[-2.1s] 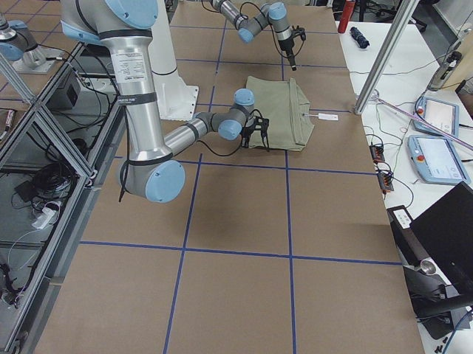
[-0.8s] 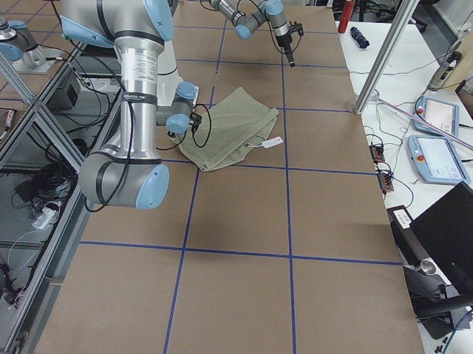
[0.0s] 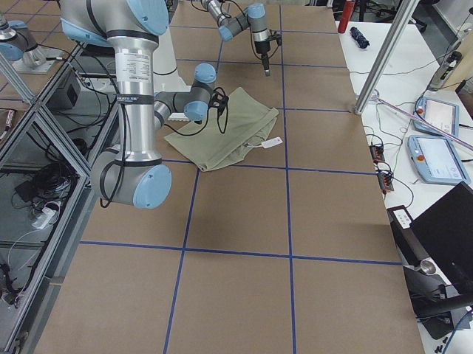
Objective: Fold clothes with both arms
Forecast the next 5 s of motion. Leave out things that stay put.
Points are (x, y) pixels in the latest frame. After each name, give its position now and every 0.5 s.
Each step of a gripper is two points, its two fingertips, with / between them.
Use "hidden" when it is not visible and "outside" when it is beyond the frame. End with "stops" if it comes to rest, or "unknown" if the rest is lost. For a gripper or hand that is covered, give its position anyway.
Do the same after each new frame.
olive green shirt: (224, 131) (224, 131) (224, 131) (224, 131) (224, 131) (231, 127) (243, 120) (255, 114) (270, 111) (276, 111) (278, 111)
robot's left gripper: (267, 71)/(268, 77) (250, 81)/(251, 85) (239, 88)/(241, 93) (238, 91)/(240, 95) (238, 93)/(239, 95) (240, 92)/(240, 92) (257, 85)/(257, 85) (282, 78)/(282, 79) (303, 82)/(304, 82) (318, 88)/(318, 89) (322, 89)/(323, 91)
robot's right gripper: (207, 108)/(200, 123) (225, 95)/(218, 111) (227, 93)/(220, 109) (227, 94)/(220, 110) (228, 93)/(220, 110) stops

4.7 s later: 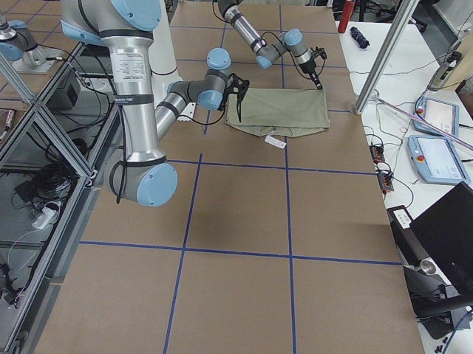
robot's left gripper: (320, 90)/(320, 90) (323, 87)/(325, 90) (327, 74)/(329, 82) (309, 64)/(309, 71) (290, 56)/(289, 63) (284, 55)/(283, 60) stops
robot's right gripper: (231, 93)/(224, 109) (232, 94)/(225, 110) (234, 99)/(228, 115) (238, 100)/(236, 114) (240, 106)/(243, 118) (236, 110)/(241, 120) (235, 112)/(242, 120) (234, 115)/(240, 120) (233, 117)/(236, 120) stops

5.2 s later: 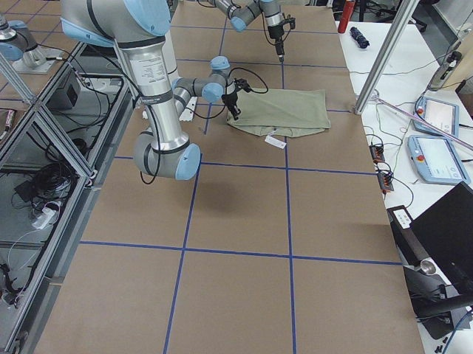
robot's right gripper: (236, 119)/(236, 119) (235, 125)/(236, 125) (231, 130)/(231, 130) (234, 126)/(235, 131) (250, 117)/(253, 129) (274, 118)/(277, 130) (288, 118)/(292, 128) (287, 122)/(291, 132) (283, 123)/(287, 133) (283, 124)/(287, 134) (285, 126)/(289, 136)

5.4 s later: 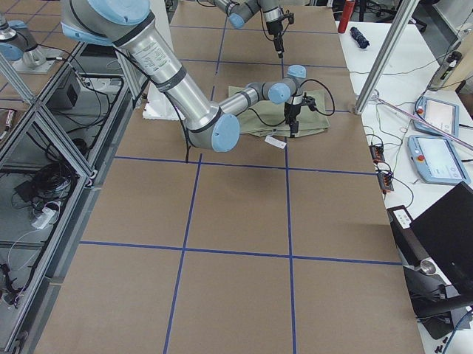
robot's left gripper: (283, 54)/(281, 59) (283, 54)/(281, 59) (282, 54)/(281, 60) (283, 54)/(281, 60) (283, 54)/(281, 59) (282, 54)/(281, 59) (282, 54)/(281, 60) (275, 57)/(275, 61) (255, 72)/(258, 76) (233, 82)/(239, 87) (226, 85)/(233, 91)
robot's right gripper: (288, 128)/(292, 138) (290, 134)/(296, 145) (296, 128)/(302, 139) (306, 128)/(312, 137) (308, 126)/(314, 135) (312, 132)/(318, 141) (321, 135)/(327, 145) (311, 117)/(316, 128) (284, 117)/(287, 131) (266, 121)/(265, 136) (261, 122)/(260, 138)

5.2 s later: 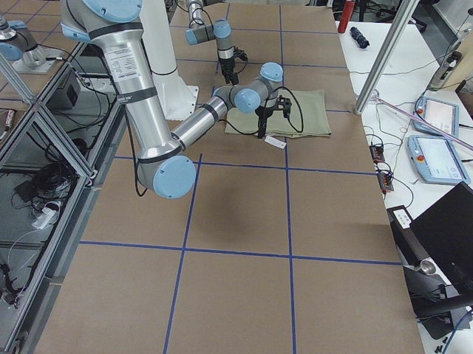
robot's right gripper: (260, 123)/(260, 138) (260, 123)/(260, 138) (260, 123)/(259, 138) (260, 123)/(259, 138) (260, 123)/(259, 138) (260, 123)/(259, 138) (260, 122)/(258, 137) (251, 114)/(245, 127) (242, 115)/(233, 127) (234, 119)/(224, 130) (234, 121)/(223, 131)

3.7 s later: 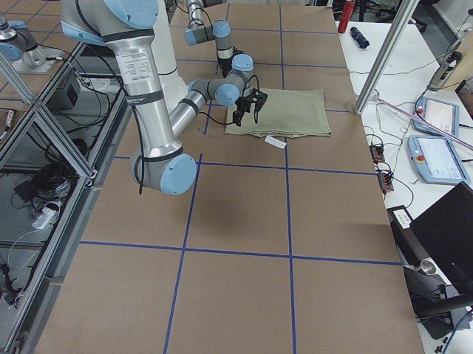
robot's right gripper: (247, 113)/(239, 126) (238, 116)/(228, 128) (234, 120)/(224, 131) (232, 121)/(222, 131) (231, 119)/(221, 129) (232, 119)/(222, 129) (233, 120)/(223, 130) (233, 121)/(223, 131) (232, 123)/(224, 131) (230, 123)/(226, 126) (230, 123)/(229, 123)

